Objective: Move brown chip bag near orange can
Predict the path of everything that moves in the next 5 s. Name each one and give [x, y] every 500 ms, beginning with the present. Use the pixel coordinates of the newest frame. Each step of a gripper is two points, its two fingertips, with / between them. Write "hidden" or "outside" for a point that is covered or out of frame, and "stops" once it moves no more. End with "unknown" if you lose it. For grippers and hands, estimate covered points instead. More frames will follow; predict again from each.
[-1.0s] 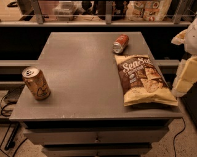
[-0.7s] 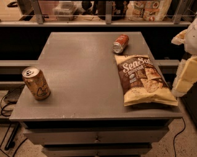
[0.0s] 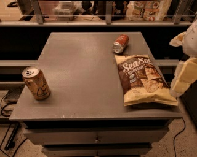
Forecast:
brown chip bag: [143, 81] [143, 81] [143, 81] [143, 81] [143, 82] [142, 79] [142, 71] [134, 70] [120, 64] [117, 65] [103, 68]
robot gripper: [174, 94]/[171, 43] [167, 93]/[169, 46] [164, 94]/[168, 48] [155, 95]/[162, 54] [147, 98]/[156, 61] [143, 94]/[149, 68] [140, 80]/[143, 72] [131, 73]/[134, 65] [118, 63]/[122, 55] [114, 63]/[118, 56] [100, 66]/[104, 58]

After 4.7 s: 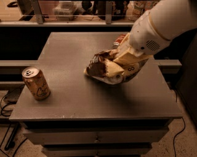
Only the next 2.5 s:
brown chip bag: [115, 66] [97, 69] [78, 73] [69, 78] [65, 86] [63, 91]
orange soda can: [36, 83] [36, 83] [36, 83] [32, 86] [29, 87] [27, 88]
robot gripper: [113, 64]/[116, 56] [94, 67]/[97, 59] [75, 70]/[78, 62] [65, 75]/[68, 67] [65, 87]/[67, 62] [66, 97]/[67, 54]

